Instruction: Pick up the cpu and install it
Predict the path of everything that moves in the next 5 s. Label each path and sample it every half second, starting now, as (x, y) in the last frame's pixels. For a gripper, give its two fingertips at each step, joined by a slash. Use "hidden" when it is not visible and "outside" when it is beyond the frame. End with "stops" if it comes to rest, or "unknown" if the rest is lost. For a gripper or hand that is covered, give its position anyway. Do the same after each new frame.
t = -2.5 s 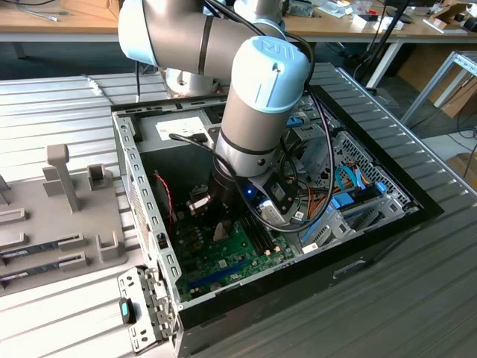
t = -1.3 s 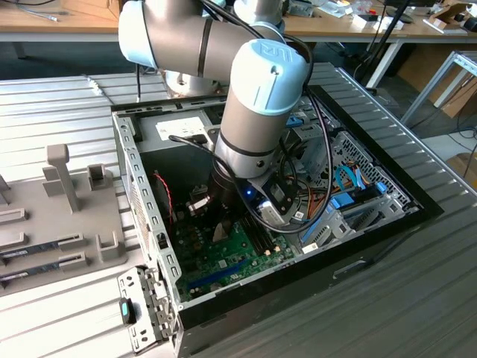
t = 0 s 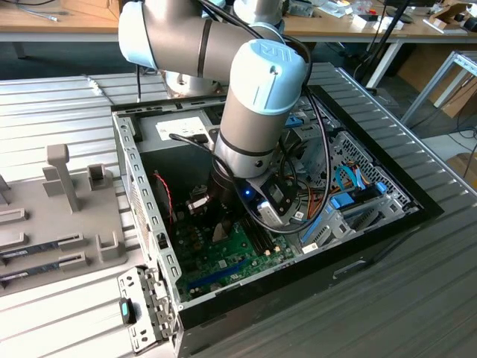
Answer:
gripper: (225, 231)/(210, 235) (228, 230)/(207, 236) (228, 229)/(207, 235) (229, 227)/(207, 233) (230, 225)/(208, 231) (231, 222)/(209, 228) (231, 222)/(209, 228) (228, 223)/(213, 227) (231, 222)/(229, 223) (234, 219)/(234, 219) (241, 214)/(240, 214)

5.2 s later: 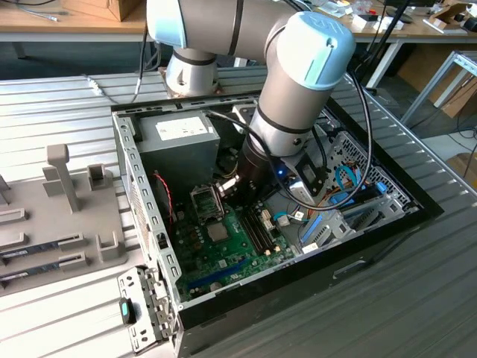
gripper: (242, 213)/(241, 213) (242, 213)/(241, 213) (242, 213)/(241, 213) (242, 212)/(241, 212) (237, 201)/(236, 201) (236, 194)/(235, 194) (234, 191)/(234, 191) stops

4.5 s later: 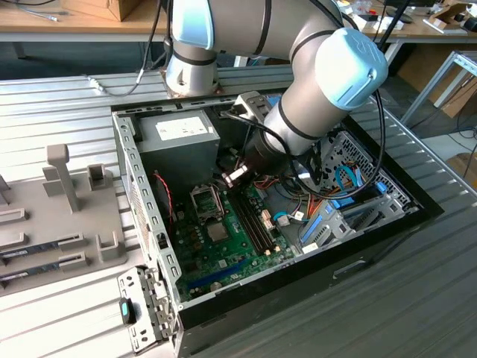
gripper: (234, 190)/(233, 190) (232, 190)/(232, 191) (231, 192)/(231, 192) (235, 186)/(235, 186) (234, 181)/(234, 182) (232, 181)/(232, 182) (230, 181)/(230, 181) (228, 181)/(228, 181) (224, 181)/(224, 182) stops

